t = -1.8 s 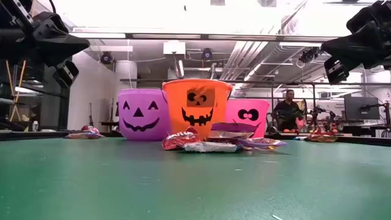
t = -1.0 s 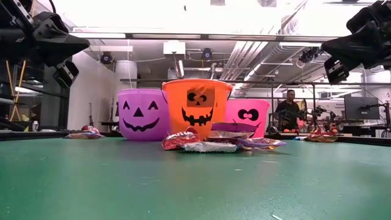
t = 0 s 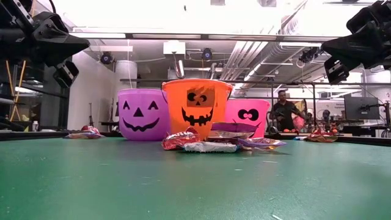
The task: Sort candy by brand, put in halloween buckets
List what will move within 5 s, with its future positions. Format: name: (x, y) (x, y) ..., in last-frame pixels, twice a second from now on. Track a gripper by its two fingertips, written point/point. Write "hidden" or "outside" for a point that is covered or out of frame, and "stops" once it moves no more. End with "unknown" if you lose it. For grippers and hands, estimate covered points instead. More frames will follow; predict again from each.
robot's left gripper: (89, 46)/(89, 46) (92, 45)/(92, 45) (110, 20)/(110, 19) (144, 79)/(143, 67) (184, 133)/(182, 136) (166, 130)/(165, 130) (149, 40)/(149, 40) (144, 74)/(147, 74) (109, 81)/(118, 82) (86, 116)/(94, 121) (90, 113)/(99, 116)

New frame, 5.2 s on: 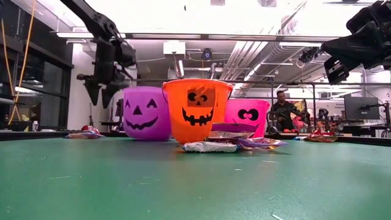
red Skittles packet: (90, 130) (90, 130) (92, 129) (108, 110) (144, 61) (153, 62) hidden hidden hidden hidden hidden
robot's left gripper: (95, 104)/(105, 107) (91, 117)/(100, 122) (87, 128)/(95, 132) (105, 109)/(106, 109) (147, 53)/(147, 53) (148, 62)/(152, 60) (154, 40)/(160, 28) (163, 8)/outside (162, 5)/outside (163, 9)/outside (163, 9)/outside
robot's right gripper: (325, 46)/(325, 46) (325, 46)/(325, 46) (325, 46)/(325, 46) (325, 46)/(325, 46) (325, 46)/(325, 46) (325, 46)/(325, 46) (325, 46)/(325, 46) (320, 42)/(320, 42) (311, 14)/(311, 14) outside outside

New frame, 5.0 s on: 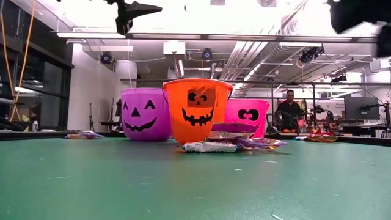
red Skittles packet: hidden hidden hidden hidden hidden (364, 84) (325, 126) (305, 147) (304, 147) (313, 147) (323, 147)
robot's left gripper: (163, 9)/outside (163, 9)/outside (163, 8)/outside (163, 9)/outside (163, 10)/outside (166, 9)/outside outside outside outside outside outside
robot's right gripper: outside outside outside outside outside outside (276, 11)/(276, 11) (283, 34)/(285, 45) (309, 132)/(302, 135) (330, 143)/(326, 142) (300, 68)/(300, 68)

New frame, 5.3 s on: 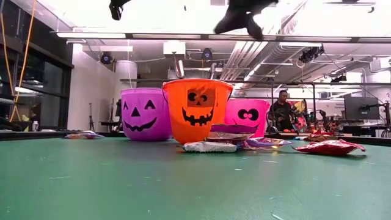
red Skittles packet: (329, 147) (329, 147) (329, 147) (329, 147) (329, 144) (327, 137) (296, 95) (261, 69) (189, 59) hidden hidden
robot's left gripper: outside outside (152, 12)/outside (152, 12)/outside (149, 15)/outside (149, 22)/(151, 4) (140, 7)/outside (136, 25)/(143, 15) (146, 4)/outside outside outside
robot's right gripper: (213, 33)/(213, 33) (199, 53)/(199, 53) (229, 71)/(231, 77) (316, 86)/(308, 99) (331, 137)/(332, 141) (336, 159)/(335, 159) (297, 101)/(297, 101) (263, 80)/(263, 80) (181, 60)/(181, 61) (146, 82)/(151, 85) (188, 59)/(199, 62)

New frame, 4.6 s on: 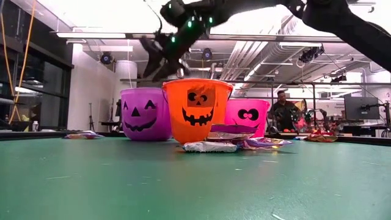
red Skittles packet: (319, 134) (319, 134) (319, 134) (317, 132) (309, 121) (300, 109) (252, 92) (195, 73) (155, 63) hidden hidden
robot's right gripper: (145, 75)/(153, 79) (204, 61)/(214, 63) (287, 96)/(303, 96) (303, 129)/(319, 125) (313, 140)/(324, 134) (306, 117)/(306, 117) (226, 43)/(226, 43) (173, 52)/(173, 52) (156, 63)/(158, 65) (169, 42)/(178, 54) (240, 18)/(243, 30)

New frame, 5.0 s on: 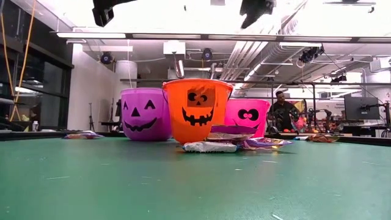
red Skittles packet: hidden hidden hidden hidden (243, 65) (189, 59) (157, 55) hidden hidden hidden hidden
robot's left gripper: outside (141, 2)/outside (141, 4)/outside (142, 6)/outside outside outside outside (139, 1)/outside (129, 41)/(130, 23) outside outside
robot's right gripper: (240, 18)/(243, 30) (255, 95)/(263, 103) (232, 131)/(239, 131) (256, 132)/(257, 132) (234, 23)/(234, 23) (172, 49)/(173, 49) (153, 56)/(160, 61) (172, 59)/(180, 65) (243, 66)/(249, 78) (265, 70)/(272, 86) (265, 69)/(272, 85)

